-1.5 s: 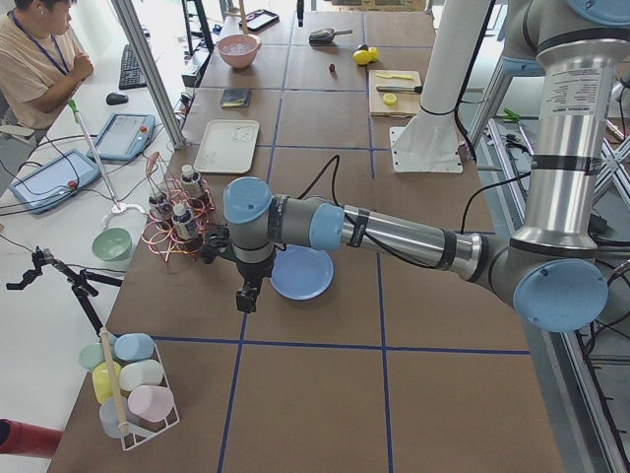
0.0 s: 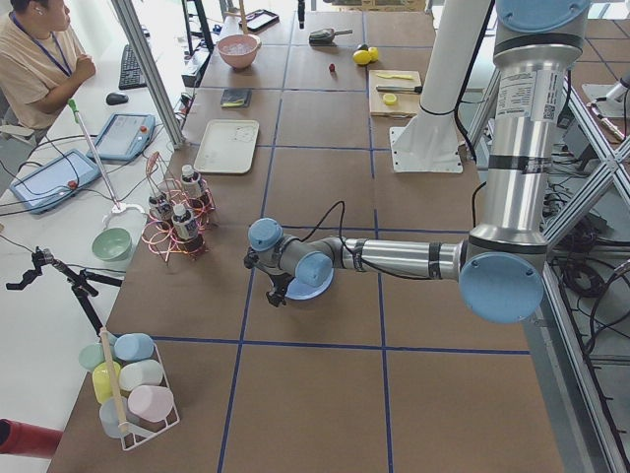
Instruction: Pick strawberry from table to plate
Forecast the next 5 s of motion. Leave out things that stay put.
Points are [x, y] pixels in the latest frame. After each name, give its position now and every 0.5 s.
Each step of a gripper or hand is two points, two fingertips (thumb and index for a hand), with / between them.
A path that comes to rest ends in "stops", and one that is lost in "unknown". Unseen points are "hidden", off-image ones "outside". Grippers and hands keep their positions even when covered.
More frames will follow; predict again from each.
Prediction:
blue plate: [302, 273] [303, 271] [305, 269] [307, 251] [313, 190] [319, 159] [323, 152] [327, 145] stops
robot's left gripper: [284, 303]/[300, 280] [286, 303]/[300, 282] [288, 300]/[297, 287] [288, 276]/[290, 274] [292, 214]/[293, 212] [316, 158]/[316, 157] [326, 159]/[326, 158] [328, 161]/[328, 160] [326, 164]/[327, 155] [316, 164]/[317, 150] [311, 162]/[312, 148]
robot's right gripper: [302, 32]/[303, 25] [302, 33]/[303, 26] [302, 33]/[303, 26] [302, 33]/[303, 26] [302, 33]/[303, 26] [302, 33]/[303, 26] [302, 33]/[303, 26] [302, 33]/[303, 26] [304, 36]/[304, 30] [315, 50]/[316, 44] [324, 68]/[324, 60]

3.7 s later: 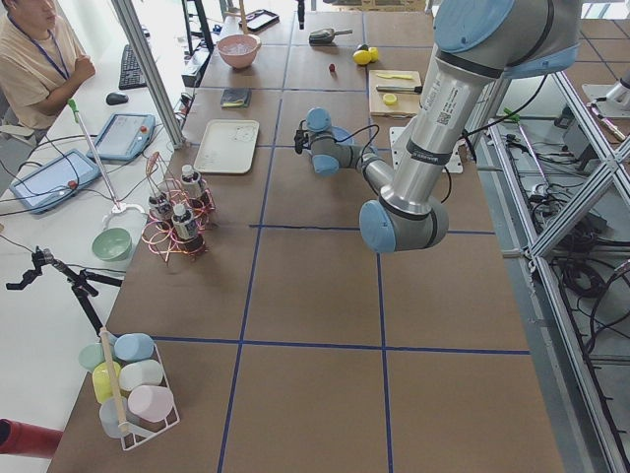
small red strawberry: [332, 67] [332, 67] [332, 67] [332, 67] [332, 67] [332, 67] [331, 69] [324, 86] [323, 104] [327, 122] [328, 136]
human hand on the right: [83, 58]/[92, 61] [82, 57]/[91, 60] [82, 57]/[91, 59] [81, 56]/[90, 57] [69, 49]/[76, 47] [58, 42]/[63, 36] [48, 35]/[51, 28] stops
robot's left gripper: [328, 162]/[328, 159] [324, 164]/[325, 152] [314, 163]/[315, 149] [311, 162]/[312, 148] [311, 162]/[312, 148] [311, 161]/[312, 147] [309, 159]/[311, 144] [300, 163]/[302, 148] [281, 184]/[287, 169] [276, 192]/[282, 177] [276, 192]/[282, 177]
robot's right gripper: [302, 33]/[303, 26] [306, 40]/[307, 33] [318, 56]/[319, 49] [326, 71]/[326, 63] [329, 74]/[329, 67] [332, 73]/[332, 70] [330, 72]/[330, 69] [320, 86]/[321, 83] [321, 110]/[323, 107] [324, 131]/[326, 128] [325, 143]/[327, 140]

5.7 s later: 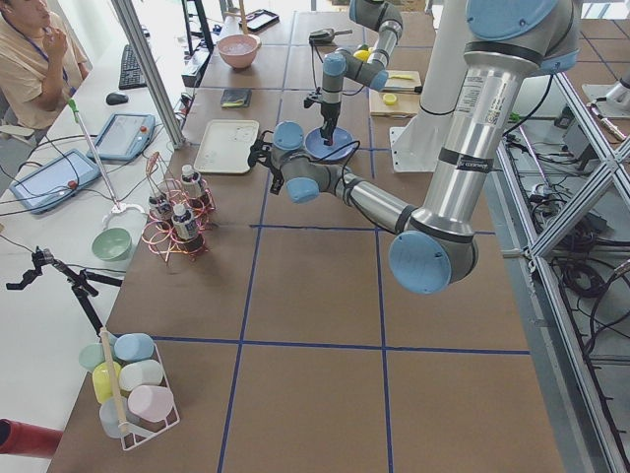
human hand on the right: [45, 35]/[48, 28] [45, 36]/[48, 28] [45, 36]/[48, 28] [50, 40]/[54, 32] [64, 50]/[68, 42] [78, 59]/[83, 52] [84, 63]/[91, 58] [88, 64]/[97, 63] [87, 63]/[97, 61] [73, 47]/[79, 40] [63, 35]/[66, 25]
robot's left gripper: [276, 191]/[282, 177] [276, 191]/[282, 176] [276, 191]/[282, 176] [276, 190]/[282, 176] [273, 192]/[279, 177] [252, 219]/[261, 205] [231, 253]/[244, 237] [236, 294]/[250, 274] [251, 308]/[268, 277] [267, 316]/[280, 283] [256, 308]/[272, 275]
robot's right gripper: [326, 147]/[329, 143] [326, 148]/[328, 144] [325, 149]/[328, 145] [324, 150]/[330, 141] [315, 130]/[323, 122] [303, 84]/[310, 77] [303, 43]/[305, 35] [310, 23]/[311, 16] stops

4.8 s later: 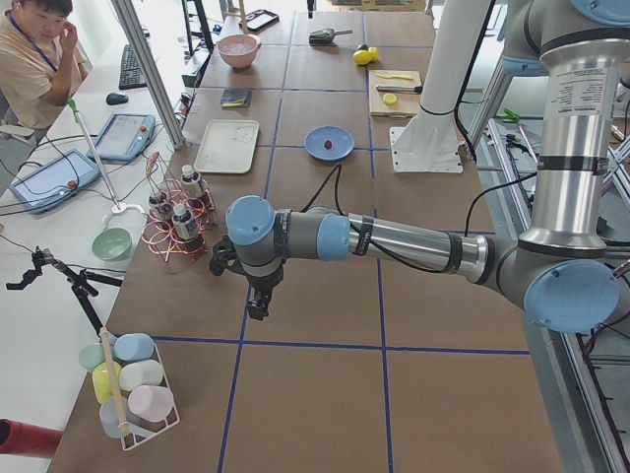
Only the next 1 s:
robot's left gripper: [264, 313]/[278, 280] [251, 316]/[265, 283] [258, 325]/[271, 292]

